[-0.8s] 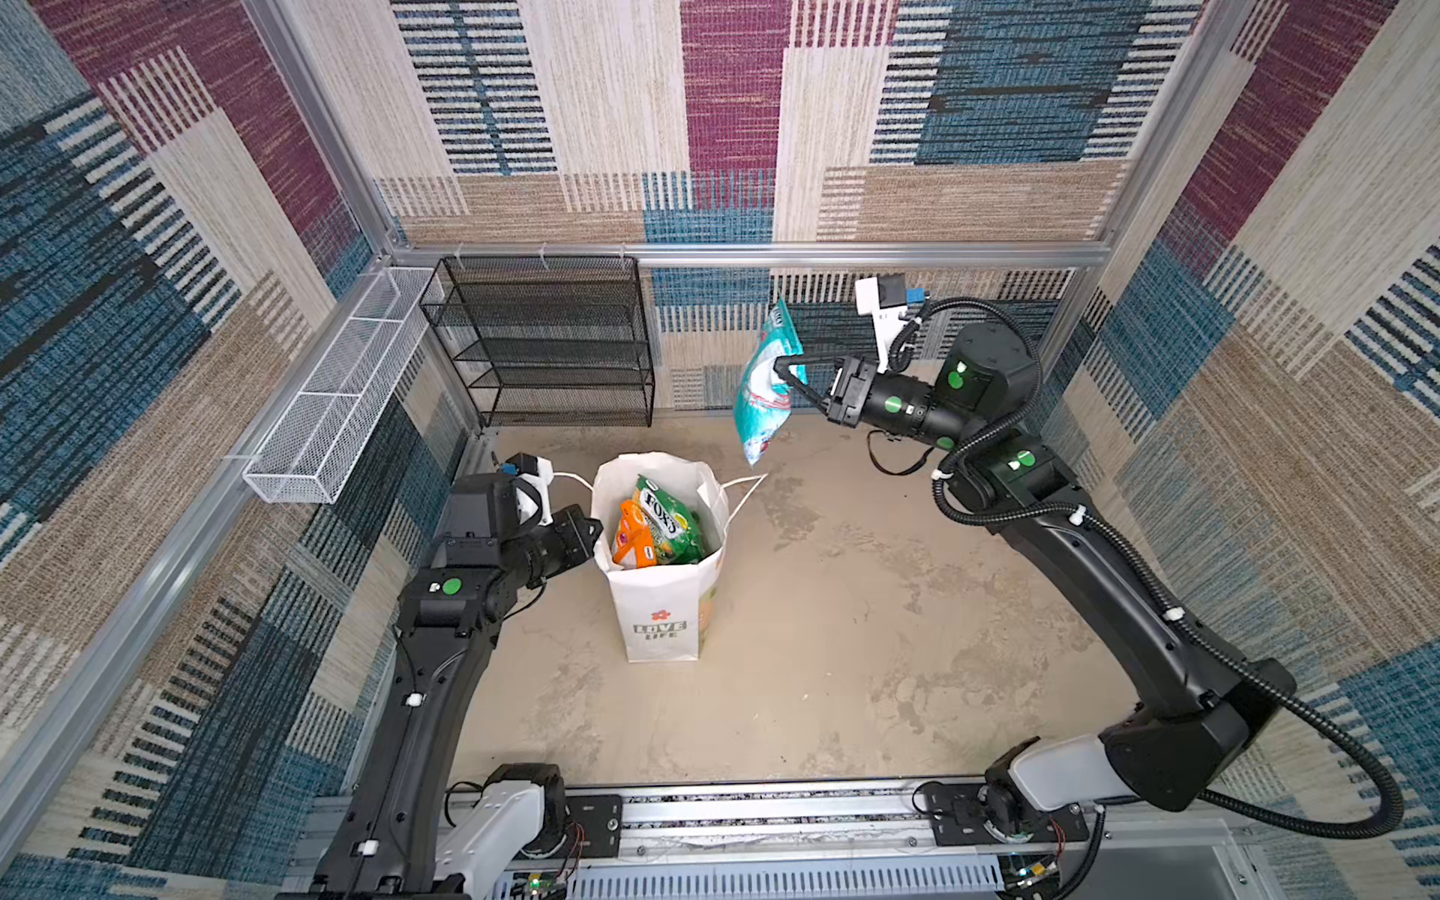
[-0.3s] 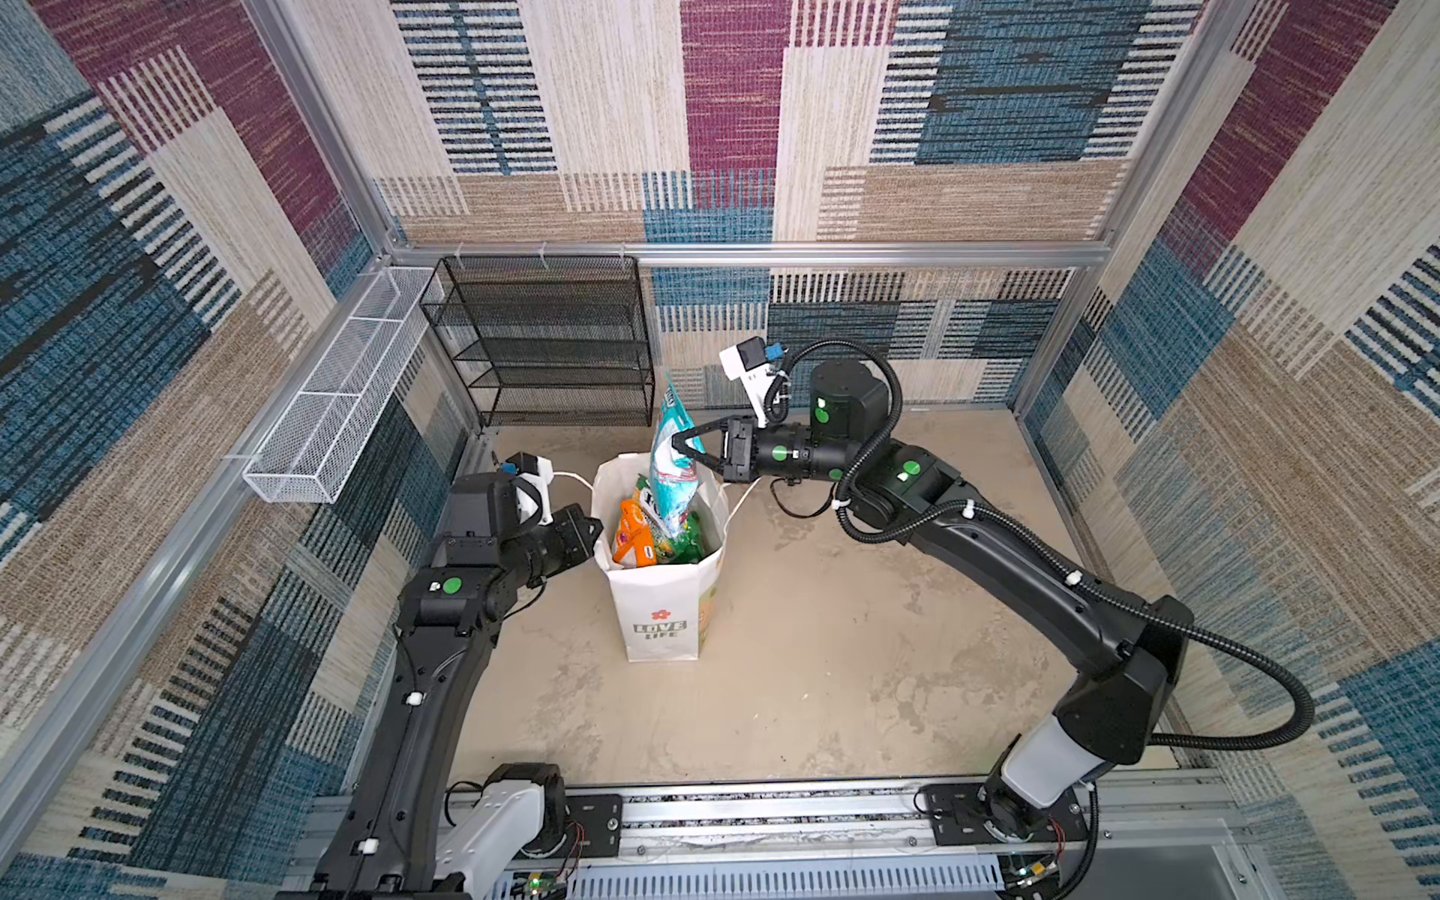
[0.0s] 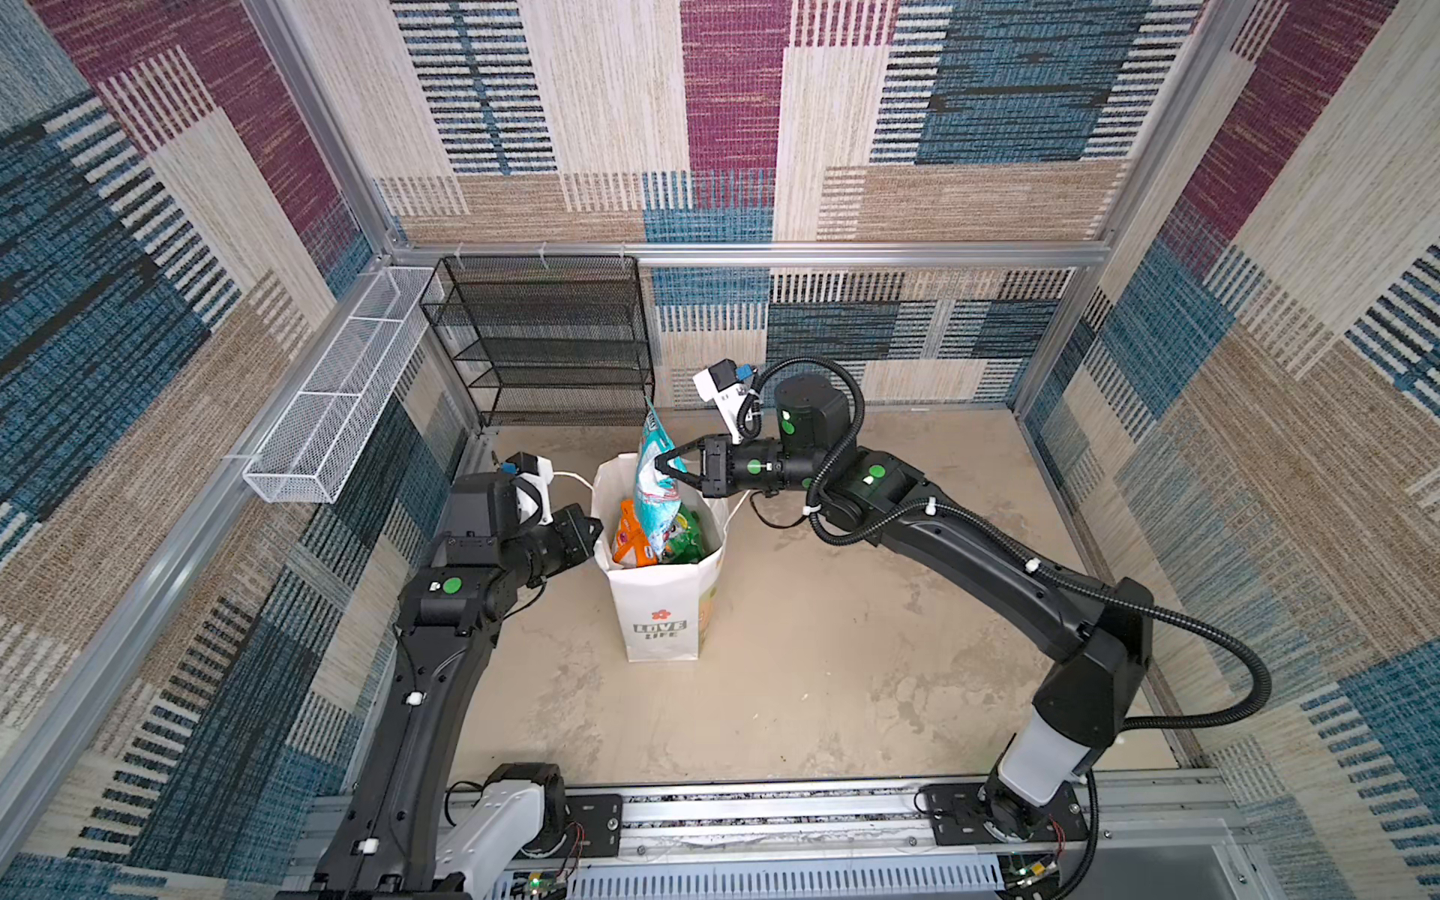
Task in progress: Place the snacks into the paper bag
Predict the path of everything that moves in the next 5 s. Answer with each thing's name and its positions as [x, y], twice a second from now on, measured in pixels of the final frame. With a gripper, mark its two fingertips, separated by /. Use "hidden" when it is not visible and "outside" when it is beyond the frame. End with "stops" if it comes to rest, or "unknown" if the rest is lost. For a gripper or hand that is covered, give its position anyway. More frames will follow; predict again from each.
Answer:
teal snack pouch: [655, 481] [656, 494] [659, 506] [674, 520] [676, 530] [669, 535] [670, 532] [673, 528] [678, 524] [705, 517] [752, 526]
white paper bag: [662, 558] [662, 557] [662, 556] [662, 556] [662, 556] [661, 556] [657, 556] [658, 554] [664, 551] [692, 547] [738, 554]
orange snack packet: [632, 538] [629, 538] [625, 538] [624, 538] [623, 538] [622, 537] [615, 536] [616, 535] [622, 534] [650, 529] [694, 536]
green snack packet: [670, 524] [673, 525] [675, 525] [670, 511] [667, 506] [665, 508] [659, 508] [660, 506] [664, 503] [692, 497] [739, 503]
robot's left gripper: [599, 525]/[601, 524] [599, 525]/[600, 525] [599, 526]/[601, 525] [598, 525]/[600, 525] [599, 526]/[600, 525] [600, 525]/[601, 524] [598, 524]/[600, 524] [597, 524]/[599, 524] [598, 524]/[599, 524] [637, 509]/[639, 508] [683, 527]/[685, 526]
robot's right gripper: [655, 464]/[656, 464] [653, 492]/[654, 491] [677, 500]/[677, 500] [685, 510]/[698, 506] [662, 470]/[682, 463] [673, 527]/[699, 517] [630, 499]/[664, 490] [708, 465]/[763, 451] [718, 478]/[734, 476] [764, 441]/[765, 441] [801, 469]/[801, 469]

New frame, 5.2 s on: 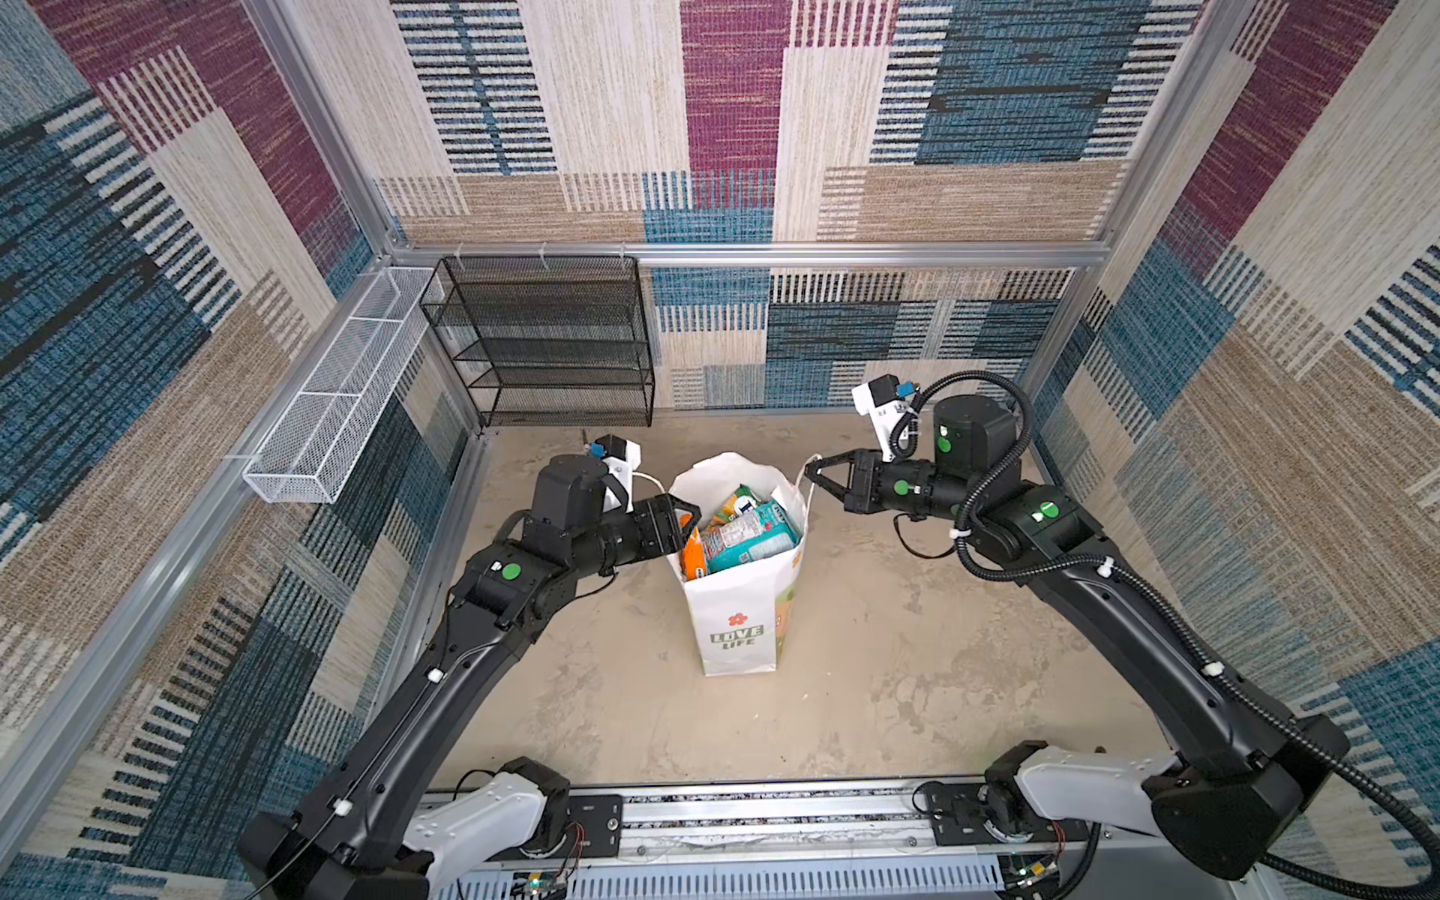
teal snack pouch: [752, 538] [752, 538] [747, 533] [785, 517] [770, 520] stops
white paper bag: [738, 562] [738, 562] [736, 560] [772, 551] stops
orange snack packet: [693, 549] [693, 549] [691, 542] [727, 526] [713, 533] stops
green snack packet: [738, 513] [738, 513] [738, 508] [767, 497] stops
robot's left gripper: [665, 521]/[698, 512] [631, 530]/[671, 520] [664, 500]/[667, 499] [699, 491]/[701, 491] [706, 492]/[708, 491] [681, 502]/[728, 495] [627, 484]/[688, 478] [506, 559]/[574, 531] [471, 592]/[531, 552] [496, 573]/[554, 550] [513, 553]/[571, 537]
robot's right gripper: [806, 469]/[807, 469] [809, 471]/[809, 470] [807, 462]/[808, 462] [804, 448]/[805, 448] [813, 447]/[814, 447] [814, 458]/[851, 457] [871, 417]/[924, 421] [941, 458]/[1011, 472] [958, 498]/[1020, 515] [956, 517]/[1015, 533] [932, 528]/[988, 532]

